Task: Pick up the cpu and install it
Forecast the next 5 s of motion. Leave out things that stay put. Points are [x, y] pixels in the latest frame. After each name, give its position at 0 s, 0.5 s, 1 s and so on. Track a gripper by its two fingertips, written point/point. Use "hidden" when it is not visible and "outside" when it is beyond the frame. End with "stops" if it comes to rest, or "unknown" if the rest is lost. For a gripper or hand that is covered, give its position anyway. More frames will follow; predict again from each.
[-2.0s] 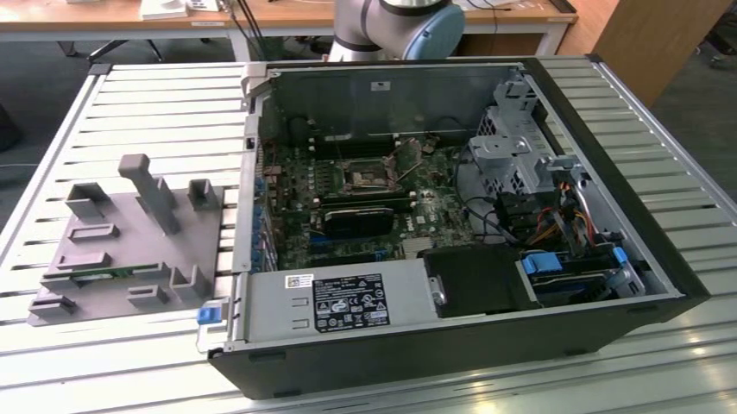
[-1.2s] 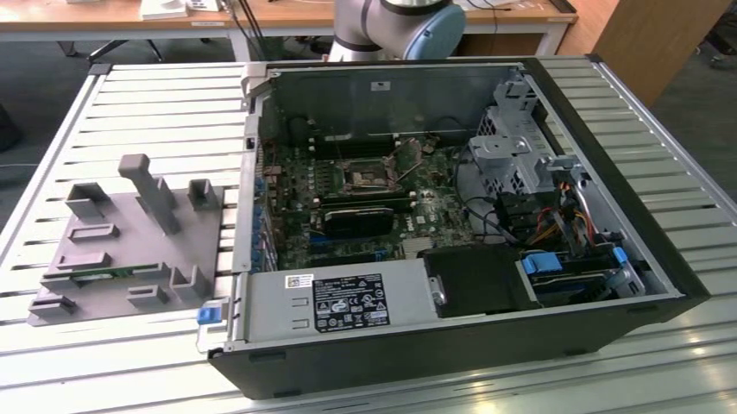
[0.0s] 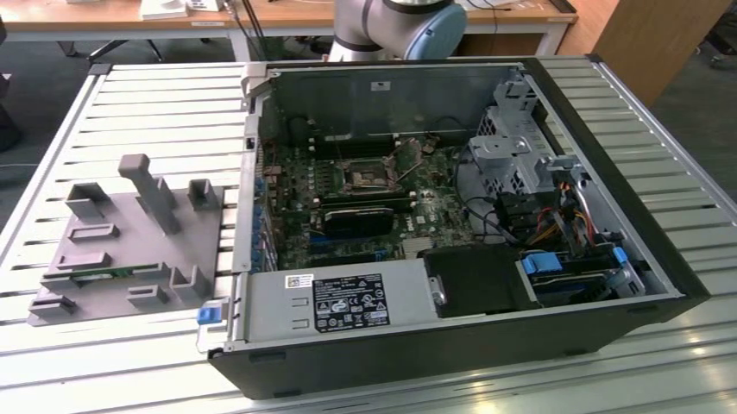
square silver CPU: hidden hidden hidden hidden hidden [14, 91] [20, 90] [28, 90] [35, 90] [42, 90] [50, 90]
gripper: [19, 125]/outside [27, 125]/outside [35, 124]/outside [44, 124]/outside [53, 123]/[1, 126] [63, 122]/[11, 125] [71, 122]/[20, 125] [77, 121]/[26, 124] [84, 121]/[33, 124] [91, 120]/[41, 123] [98, 120]/[48, 123]

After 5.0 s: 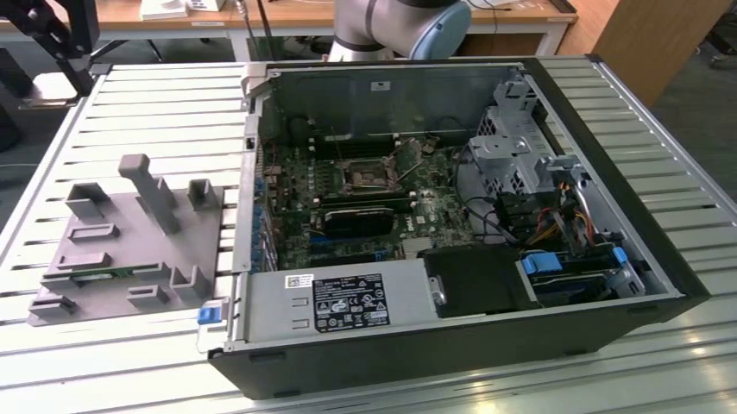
square silver CPU: [50, 90] [58, 89] [65, 89] [72, 89] [79, 89] [85, 88] [91, 88] [97, 88] [102, 87] [109, 87] [115, 87]
gripper: [98, 120]/[48, 123] [105, 119]/[55, 122] [112, 119]/[62, 122] [118, 119]/[68, 121] [124, 118]/[74, 121] [129, 118]/[79, 120] [134, 117]/[85, 120] [139, 117]/[90, 120] [144, 117]/[95, 119] [149, 116]/[100, 119] [156, 116]/[107, 119]

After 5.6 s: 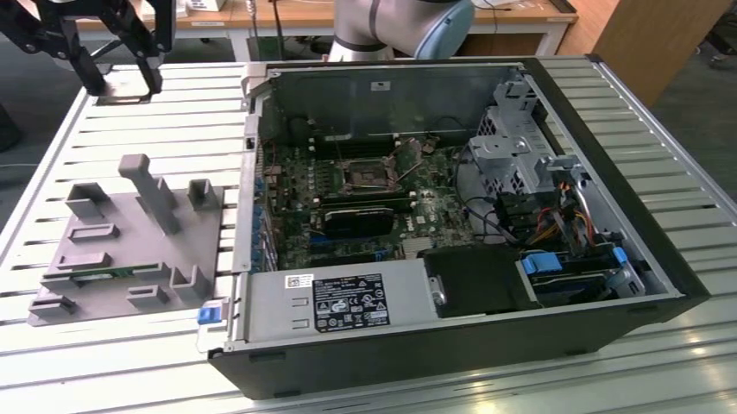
square silver CPU: [123, 87] [130, 87] [137, 87] [144, 87] [151, 86] [156, 86] [161, 86] [165, 85] [170, 85] [176, 85] [182, 84]
gripper: [164, 116]/[115, 118] [170, 115]/[122, 118] [176, 115]/[128, 117] [182, 114]/[135, 117] [188, 114]/[140, 116] [192, 114]/[145, 116] [197, 113]/[149, 116] [201, 113]/[154, 115] [205, 113]/[158, 115] [209, 112]/[162, 115] [215, 112]/[169, 114]

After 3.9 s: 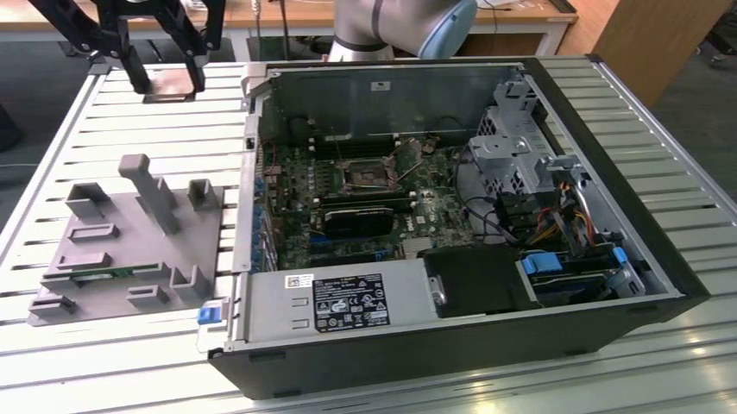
square silver CPU: [169, 85] [175, 85] [181, 85] [187, 84] [192, 84] [200, 84] [209, 83] [217, 83] [225, 83] [230, 82] [237, 82]
gripper: [205, 113]/[158, 115] [208, 112]/[162, 115] [214, 112]/[167, 114] [221, 112]/[174, 114] [226, 111]/[180, 114] [233, 111]/[187, 113] [241, 110]/[195, 113] [249, 110]/[203, 112] [255, 109]/[210, 112] [261, 109]/[215, 111] [266, 109]/[221, 111]

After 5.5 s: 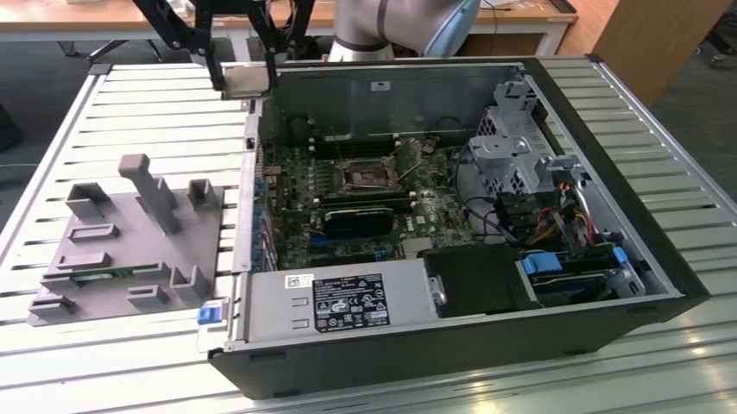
square silver CPU: [245, 82] [254, 81] [263, 80] [272, 80] [280, 79] [288, 79] [297, 78] [305, 78] [314, 78] [324, 77] [332, 76]
gripper: [273, 108]/[229, 110] [281, 107]/[236, 110] [290, 107]/[245, 109] [299, 106]/[255, 108] [307, 105]/[263, 107] [314, 105]/[271, 107] [322, 104]/[278, 106] [329, 104]/[287, 106] [337, 103]/[295, 105] [346, 102]/[304, 105] [353, 101]/[311, 103]

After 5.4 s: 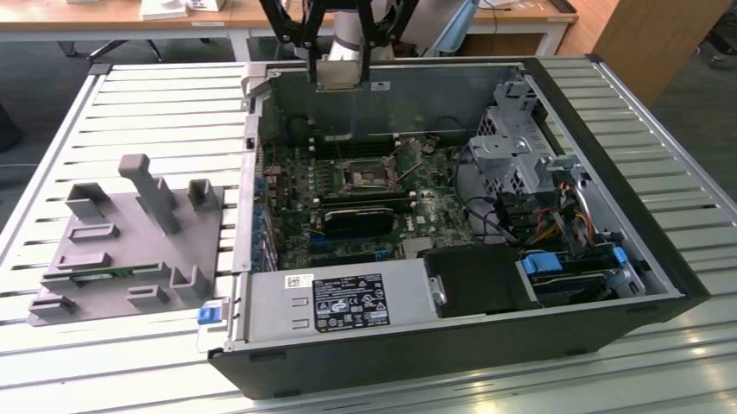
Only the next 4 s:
square silver CPU: [339, 75] [343, 71] [348, 66] [353, 62] [357, 58] [362, 54] [367, 52] [377, 51] [385, 51]
gripper: [358, 98]/[317, 100] [364, 94]/[324, 96] [367, 92]/[327, 94] [370, 88]/[330, 89] [375, 80]/[336, 82] [378, 74]/[341, 76] [384, 71]/[347, 72] [393, 70]/[357, 72] [402, 70]/[365, 72]

